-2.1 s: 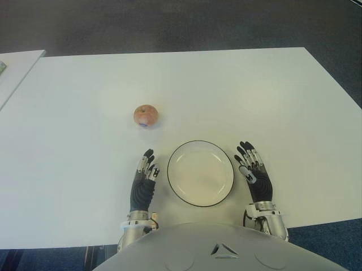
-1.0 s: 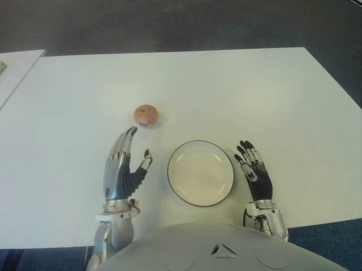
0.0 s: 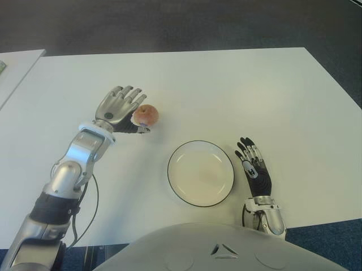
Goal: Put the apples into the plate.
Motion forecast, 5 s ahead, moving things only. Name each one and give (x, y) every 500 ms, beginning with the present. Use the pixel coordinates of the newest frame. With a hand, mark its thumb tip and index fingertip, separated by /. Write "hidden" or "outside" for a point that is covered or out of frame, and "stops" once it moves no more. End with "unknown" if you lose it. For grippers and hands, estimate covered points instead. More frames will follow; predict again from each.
red apple: (146, 116) (146, 115) (146, 114) (147, 113) (147, 113) (146, 113) (147, 113) (148, 113) (148, 111) (150, 110) (151, 109)
left robot hand: (149, 130)/(145, 95) (147, 130)/(145, 98) (145, 129)/(145, 101) (146, 128)/(146, 101) (149, 128)/(148, 101) (154, 129)/(153, 101) (156, 128)/(154, 101) (159, 126)/(156, 100) (162, 123)/(158, 97) (164, 121)/(160, 95) (166, 119)/(161, 94)
right robot hand: (244, 161)/(242, 138) (244, 162)/(243, 138) (244, 163)/(244, 139) (244, 164)/(245, 140) (245, 164)/(245, 140) (245, 164)/(245, 140) (245, 163)/(246, 139) (244, 161)/(246, 136) (244, 160)/(247, 135) (244, 160)/(247, 134) (249, 162)/(251, 135)

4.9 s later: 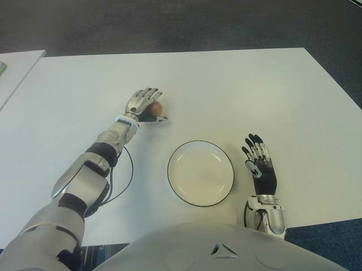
red apple: (151, 109) (149, 109) (149, 109) (149, 109) (150, 110) (154, 97) (158, 85) (168, 97) (213, 148) (206, 171) (204, 175)
left robot hand: (167, 119)/(162, 93) (161, 120)/(157, 99) (161, 119)/(157, 99) (161, 119)/(157, 99) (162, 121)/(159, 100) (166, 111)/(165, 87) (170, 103)/(170, 73) (178, 115)/(181, 85) (213, 170)/(232, 137) (205, 193)/(224, 163) (205, 196)/(222, 166)
right robot hand: (247, 161)/(250, 134) (260, 165)/(257, 139) (269, 167)/(264, 143) (276, 167)/(269, 143) (279, 165)/(272, 142) (278, 164)/(271, 141) (275, 164)/(268, 140) (270, 164)/(266, 140) (267, 162)/(265, 138) (265, 161)/(263, 139) (264, 161)/(262, 140)

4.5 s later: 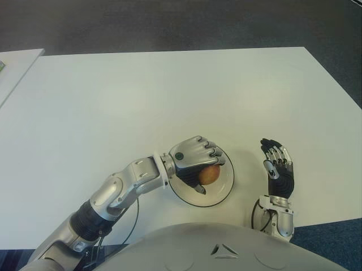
red apple: (206, 171) (204, 175) (203, 179) (204, 178) (203, 179) (194, 181) (197, 181) (193, 180) stops
left robot hand: (205, 193)/(224, 163) (205, 196)/(222, 166) (204, 200)/(219, 169) (207, 199)/(219, 168) (213, 200)/(223, 163) (218, 193)/(223, 148) (215, 168)/(203, 128) (186, 141)/(174, 119) (167, 151)/(156, 132) (147, 162)/(139, 146) (150, 166)/(143, 148)
right robot hand: (265, 161)/(263, 139) (264, 161)/(262, 140) (263, 161)/(261, 141) (261, 160)/(260, 141) (261, 160)/(260, 141) (260, 160)/(259, 141) (262, 161)/(257, 140) (261, 161)/(256, 139) (256, 162)/(254, 139) (251, 164)/(252, 139) (247, 167)/(248, 142)

